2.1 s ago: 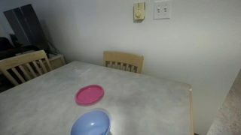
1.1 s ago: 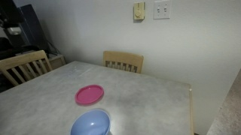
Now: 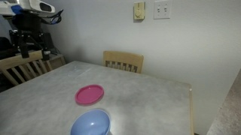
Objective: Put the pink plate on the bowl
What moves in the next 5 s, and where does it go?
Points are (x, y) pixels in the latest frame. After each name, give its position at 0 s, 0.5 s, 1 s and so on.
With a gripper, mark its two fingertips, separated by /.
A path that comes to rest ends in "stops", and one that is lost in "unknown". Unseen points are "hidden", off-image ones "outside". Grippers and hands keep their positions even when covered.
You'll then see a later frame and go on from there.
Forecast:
gripper: (47, 59)/(28, 58) (53, 65)/(43, 59) (66, 76)/(64, 70) (76, 81)/(73, 74) (76, 86)/(70, 79) (77, 86)/(70, 80) (83, 87)/(74, 85) (88, 93)/(78, 92) (91, 93)/(81, 91) (91, 92)/(82, 91) (89, 91)/(85, 90)

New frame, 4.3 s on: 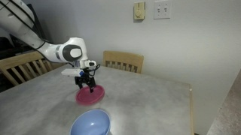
pink plate: (90, 95) (93, 94) (95, 94) (90, 91) (84, 88) (81, 89) (88, 105) (96, 121) (96, 129) (96, 118) (87, 117)
gripper: (92, 92)/(82, 90) (89, 91)/(84, 90) (88, 90)/(87, 90) (88, 87)/(87, 87) (84, 79)/(84, 79) (77, 85)/(76, 85) (69, 100)/(70, 100) (89, 113)/(89, 112) (88, 114)/(87, 113) (88, 103)/(86, 103) (80, 101)/(79, 101)

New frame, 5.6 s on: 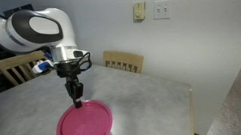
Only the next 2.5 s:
pink plate: (84, 123) (91, 121) (90, 122) (89, 124) stops
gripper: (79, 106)/(78, 106) (85, 107)/(84, 107) (84, 108)/(83, 108) (83, 110)/(80, 108) (84, 103)/(77, 101) (78, 89)/(72, 87)

